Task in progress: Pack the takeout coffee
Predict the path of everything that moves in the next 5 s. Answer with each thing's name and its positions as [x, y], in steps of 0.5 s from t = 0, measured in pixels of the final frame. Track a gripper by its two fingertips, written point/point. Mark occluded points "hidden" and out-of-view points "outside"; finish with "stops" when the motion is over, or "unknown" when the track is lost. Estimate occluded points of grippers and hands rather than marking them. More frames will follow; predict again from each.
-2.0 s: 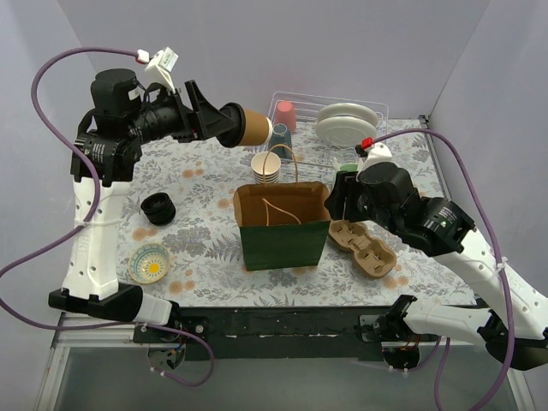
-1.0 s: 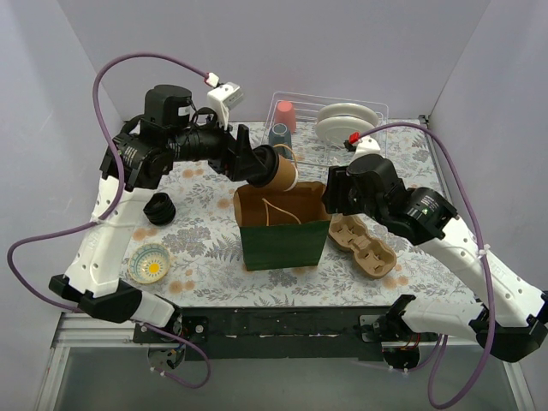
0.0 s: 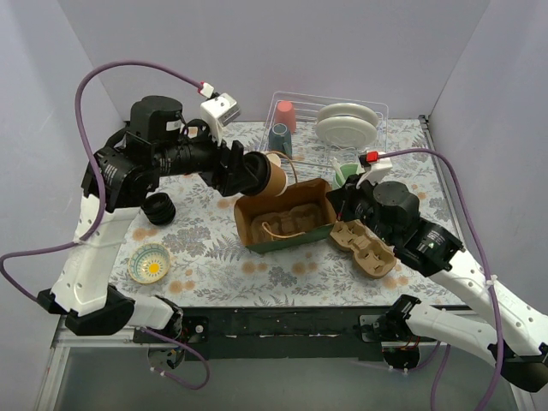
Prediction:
brown coffee cup with black lid: [265, 176] [260, 204] [254, 195] [255, 192] [252, 192] [250, 207] [250, 215] [251, 220] [251, 225] [249, 215] [247, 203]
green paper bag: [285, 216] [283, 215] [282, 217] [282, 218] [282, 220] [281, 221] [279, 221] [278, 220] [278, 219] [277, 214] [277, 207]
robot's left gripper: [241, 163]/[258, 180] [238, 188]/[253, 207] [231, 180]/[247, 201] [231, 183]/[247, 204] [230, 171]/[246, 193] [226, 191]/[242, 211] [228, 201]/[244, 220] [234, 208]/[248, 228] [233, 212]/[248, 232] [227, 200]/[245, 219] [228, 191]/[246, 212]
robot's right gripper: [328, 192]/[328, 192] [324, 194]/[324, 194] [323, 199]/[323, 199] [325, 205]/[325, 205] [320, 205]/[320, 205] [318, 218]/[318, 218] [317, 213]/[317, 213] [312, 202]/[324, 196] [312, 201]/[324, 193] [310, 191]/[310, 191] [314, 193]/[314, 193]

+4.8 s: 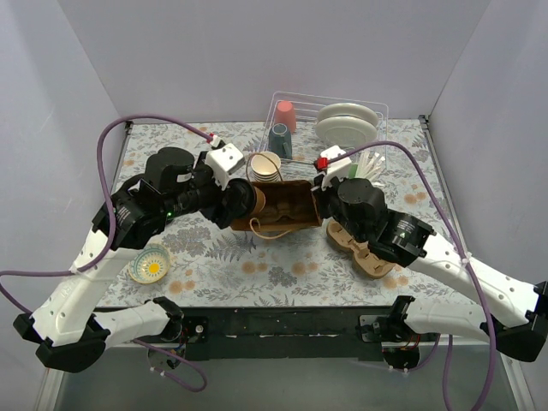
brown coffee cup with black lid: [246, 199] [249, 206] [255, 200] [260, 205] [258, 213] hidden hidden hidden hidden hidden hidden
green paper bag: [277, 206] [278, 208] [280, 211] [281, 213] [279, 215] [276, 215] [272, 217] [271, 217] [270, 217] [267, 217] [264, 220]
robot's left gripper: [228, 187]/[246, 207] [234, 198]/[250, 220] [240, 192]/[255, 216] [242, 190]/[257, 214] [244, 204]/[257, 227] [251, 202]/[262, 227] [259, 202]/[267, 228] [252, 211]/[258, 236] [246, 202]/[252, 227] [249, 207]/[253, 232] [248, 211]/[251, 235]
robot's right gripper: [312, 186]/[312, 186] [316, 203]/[316, 203] [316, 208]/[316, 208] [315, 207]/[315, 207] [313, 207]/[313, 207] [308, 211]/[308, 211] [304, 215]/[304, 215] [302, 214]/[302, 214] [301, 216]/[301, 216] [302, 212]/[302, 212] [299, 215]/[305, 212]

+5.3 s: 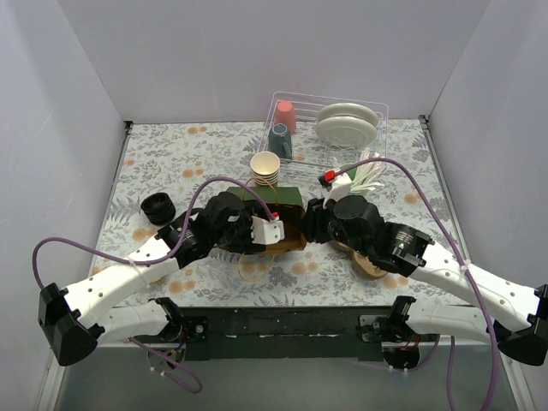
robot's right gripper: [297, 222]/[306, 219] [300, 224]/[300, 224] [299, 228]/[299, 228] [300, 235]/[300, 235] [301, 239]/[301, 239] [299, 241]/[299, 241] stops

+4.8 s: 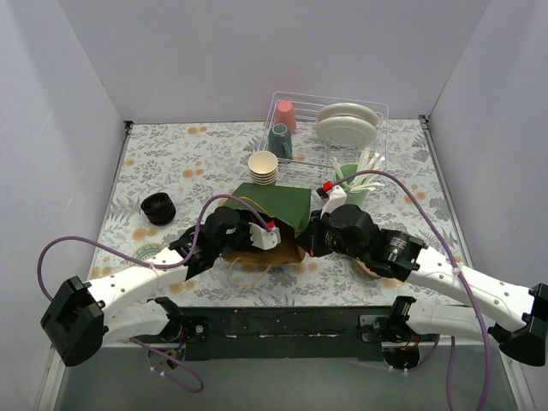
green paper bag: [267, 223] [264, 224] [263, 224] [265, 224] [264, 224] [262, 225] [258, 228] [256, 229] [254, 230] stops
robot's left gripper: [245, 206]/[250, 228] [242, 204]/[246, 226] [244, 206]/[248, 228] [246, 205]/[250, 226] [245, 205]/[250, 226] [242, 204]/[247, 229] [240, 201]/[246, 232] [237, 200]/[245, 232] [236, 204]/[245, 236] [233, 204]/[243, 235] [233, 211]/[237, 224]
robot's right gripper: [296, 240]/[296, 240] [294, 239]/[294, 239] [293, 240]/[293, 240] [293, 240]/[293, 240] [293, 240]/[293, 240] [292, 238]/[292, 238] [290, 236]/[290, 236] [290, 233]/[290, 233] stops

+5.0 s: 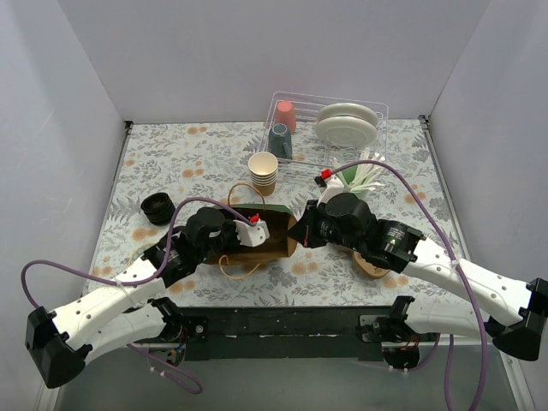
green paper bag: [251, 233] [251, 233] [250, 232] [249, 231] [248, 230] [247, 229] [244, 228] [244, 227] stops
robot's left gripper: [233, 211]/[237, 223] [230, 212]/[234, 221] [237, 206]/[240, 214] [243, 221]/[245, 226] [244, 220]/[247, 230] [239, 220]/[241, 227] [235, 220]/[237, 225] [229, 217]/[231, 222] [227, 215]/[228, 219] [229, 211]/[231, 216] [228, 206]/[233, 217]

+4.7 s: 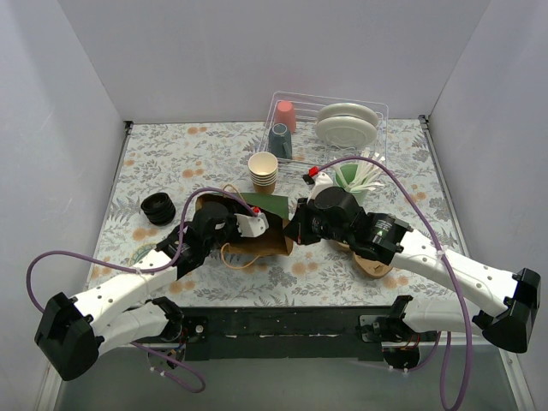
brown coffee cup with black lid: hidden hidden hidden hidden hidden [233, 222] [234, 220] [237, 214] [239, 213] [240, 212] hidden
green paper bag: [244, 223] [243, 222] [242, 222] [241, 221] [242, 219] [244, 216] [246, 214] [250, 212] [250, 211] [250, 208] [253, 202]
robot's left gripper: [228, 207]/[232, 218] [228, 203]/[233, 215] [223, 204]/[230, 217] [221, 203]/[229, 218] [220, 200]/[229, 215] [219, 194]/[229, 208] [215, 182]/[227, 196] [207, 166]/[222, 180] [204, 157]/[221, 169] [202, 141]/[225, 150] [197, 132]/[228, 142]
robot's right gripper: [284, 231]/[284, 231] [283, 229]/[283, 229] [282, 226]/[282, 226] [281, 222]/[281, 222] [280, 220]/[280, 220] [280, 221]/[280, 221] [282, 220]/[282, 220] [283, 216]/[283, 216] [284, 215]/[284, 215] [286, 212]/[286, 212] [286, 196]/[293, 197]

